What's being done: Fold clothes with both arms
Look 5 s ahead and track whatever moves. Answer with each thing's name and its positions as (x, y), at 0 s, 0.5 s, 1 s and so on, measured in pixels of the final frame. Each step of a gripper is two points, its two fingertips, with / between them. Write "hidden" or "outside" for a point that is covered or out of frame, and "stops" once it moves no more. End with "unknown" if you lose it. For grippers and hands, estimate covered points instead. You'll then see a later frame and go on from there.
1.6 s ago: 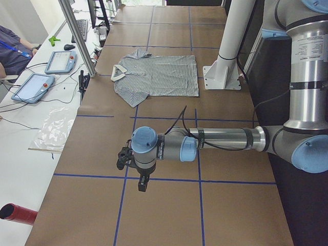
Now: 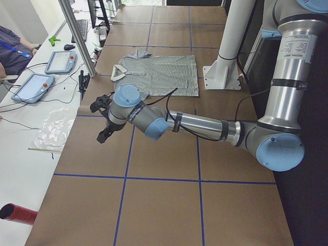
robot's left gripper: (103, 141)/(117, 128) (106, 124)/(119, 112) (109, 120)/(122, 109) stops
robot's right gripper: (150, 1)/outside (140, 14)/(140, 10) (133, 34)/(135, 31) (135, 45)/(136, 42) (138, 50)/(139, 47) (140, 51)/(140, 48) (140, 50)/(140, 50) (138, 50)/(138, 50) (135, 56)/(135, 56) (133, 65)/(133, 65) (133, 67)/(134, 64)

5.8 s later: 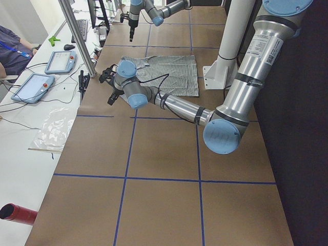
robot's left gripper: (111, 104)/(120, 93) (118, 95)/(124, 85) (128, 102)/(129, 96) (130, 108)/(131, 103) (130, 110)/(131, 105) (131, 108)/(132, 104) (132, 106)/(132, 105) (132, 99)/(132, 99) (131, 85)/(131, 85) (132, 79)/(132, 79) (134, 76)/(134, 75)
robot's right gripper: (131, 43)/(132, 37) (139, 27)/(138, 22) (143, 23)/(142, 19) stops

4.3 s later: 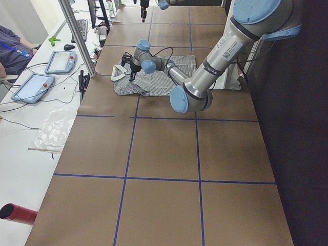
robot's left gripper: (131, 81)/(131, 81) (133, 78)/(133, 78) (135, 75)/(137, 69) (142, 77)/(145, 67) (159, 78)/(162, 68) (181, 85)/(183, 75) (193, 93)/(193, 87) (196, 95)/(195, 89) (196, 97)/(195, 91) (197, 97)/(197, 92) (198, 94)/(198, 94)
robot's right gripper: (143, 23)/(142, 19) (143, 23)/(142, 19) (143, 24)/(142, 20) (149, 29)/(149, 26) (170, 40)/(171, 37) (185, 49)/(187, 47) stops

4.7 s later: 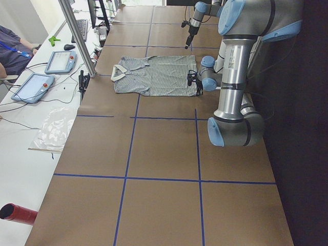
striped polo shirt: (156, 75) (156, 75) (156, 75) (156, 75) (156, 75) (156, 75) (156, 75) (159, 74) (164, 72) (163, 72) (157, 73)
robot's left gripper: (198, 97)/(197, 92) (198, 94)/(198, 94) (198, 93)/(198, 92) (196, 91)/(196, 91) (196, 90)/(196, 90) (196, 90)/(196, 90) (196, 90)/(196, 90) (196, 89)/(196, 89) (203, 76)/(203, 76) (201, 65)/(201, 65) (169, 65)/(169, 64)
robot's right gripper: (186, 49)/(188, 47) (186, 49)/(188, 47) (189, 51)/(191, 49) (191, 54)/(192, 52) (191, 57)/(192, 54) (191, 58)/(192, 55) (192, 57)/(192, 57) (193, 56)/(193, 56) (198, 44)/(198, 44) (197, 34)/(197, 34) (175, 31)/(175, 31)

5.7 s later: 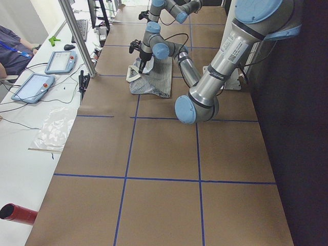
robot's left gripper: (141, 73)/(141, 73) (130, 85)/(130, 85) (130, 90)/(130, 90) (131, 92)/(132, 89) (136, 93)/(142, 85) (153, 94)/(158, 86) (166, 96)/(168, 91) (167, 97)/(168, 92) stops
robot's right gripper: (148, 42)/(148, 42) (140, 52)/(140, 51) (140, 53)/(140, 52) (138, 53)/(140, 51) (137, 50)/(140, 44) (138, 45)/(141, 39) stops

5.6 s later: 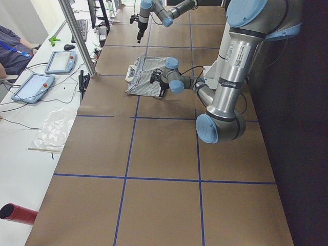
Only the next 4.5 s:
striped polo shirt: (147, 76) (144, 83) (141, 86) (139, 88) stops
robot's left gripper: (161, 97)/(161, 97) (132, 107)/(132, 106) (108, 103)/(108, 103) (102, 107)/(104, 105) (98, 109)/(107, 103) (99, 111)/(108, 105) stops
robot's right gripper: (139, 44)/(142, 38) (139, 44)/(142, 38) (139, 44)/(142, 38) (140, 47)/(143, 41) (138, 55)/(143, 51) (135, 66)/(141, 64) (136, 70)/(141, 67) (137, 71)/(141, 68) (137, 71)/(140, 69) (139, 69)/(139, 69)

